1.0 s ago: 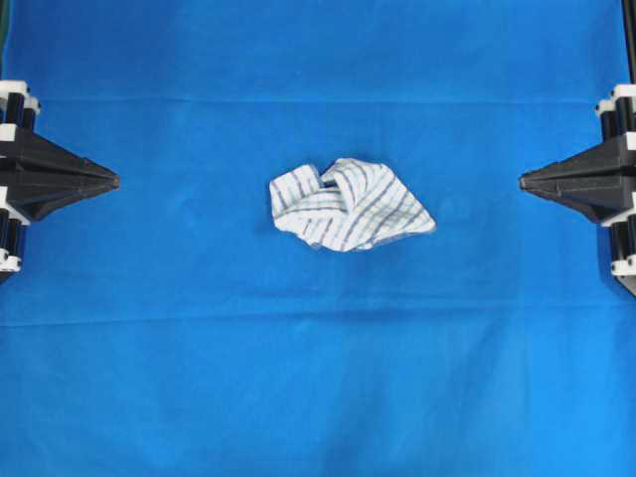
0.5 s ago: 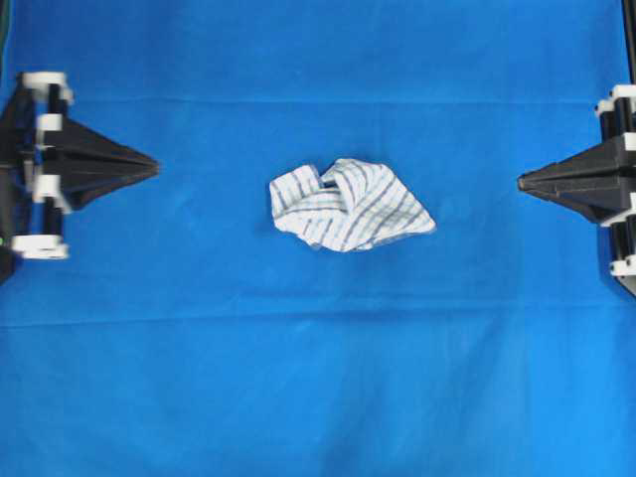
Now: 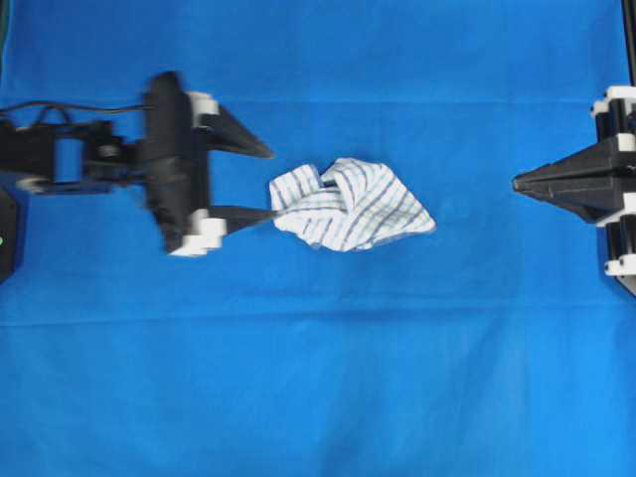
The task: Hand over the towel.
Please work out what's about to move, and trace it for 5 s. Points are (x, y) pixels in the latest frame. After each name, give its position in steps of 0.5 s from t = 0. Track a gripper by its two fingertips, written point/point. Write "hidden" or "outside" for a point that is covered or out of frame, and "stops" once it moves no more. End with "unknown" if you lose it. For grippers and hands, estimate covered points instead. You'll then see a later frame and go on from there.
white towel with blue stripes: (348, 206) (348, 206) (351, 193) (350, 175) (325, 165) (318, 164) (292, 164) (275, 163) stops
left gripper: (273, 155)/(275, 214) (320, 185)/(318, 226) (316, 178)/(316, 205) (310, 165)/(312, 182) (259, 151)/(262, 182) (253, 154)/(257, 181) (253, 154)/(257, 181) (254, 155)/(258, 181) (255, 154)/(261, 183) (249, 146)/(257, 187) (206, 119)/(203, 192)
right gripper: (513, 181)/(513, 188) (498, 186)/(498, 193) (497, 186)/(497, 193) (496, 187)/(496, 194) (493, 188)/(493, 195) (453, 189)/(453, 196) (335, 167)/(335, 216) (278, 155)/(279, 220) (266, 158)/(269, 207) (267, 172)/(267, 189) (270, 174)/(270, 191)

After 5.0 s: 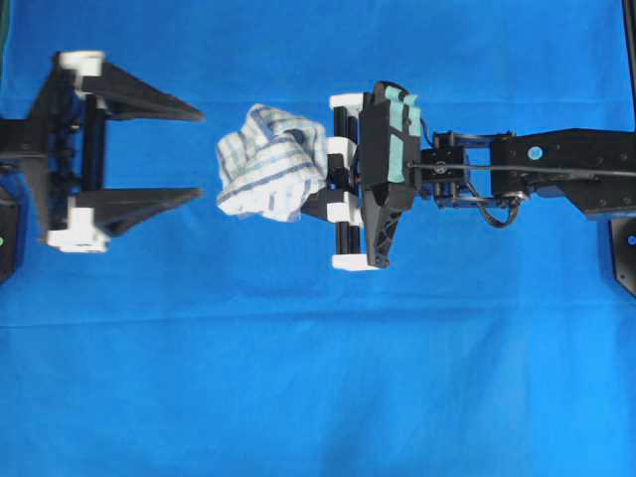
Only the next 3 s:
white towel with blue stripes: (271, 164) (277, 181) (288, 209) (290, 220) (285, 222) (283, 223) (280, 224)
left gripper: (204, 117)/(201, 192) (192, 117)/(190, 192) (187, 117)/(186, 192) (187, 118)/(186, 192) (185, 118)/(184, 192) (178, 117)/(177, 192) (171, 116)/(170, 192)
right gripper: (270, 174)/(270, 191) (284, 189)/(284, 204) (302, 211)/(302, 225) (308, 207)/(308, 242) (320, 183)/(320, 250) (350, 167)/(350, 229) (379, 152)/(380, 209)

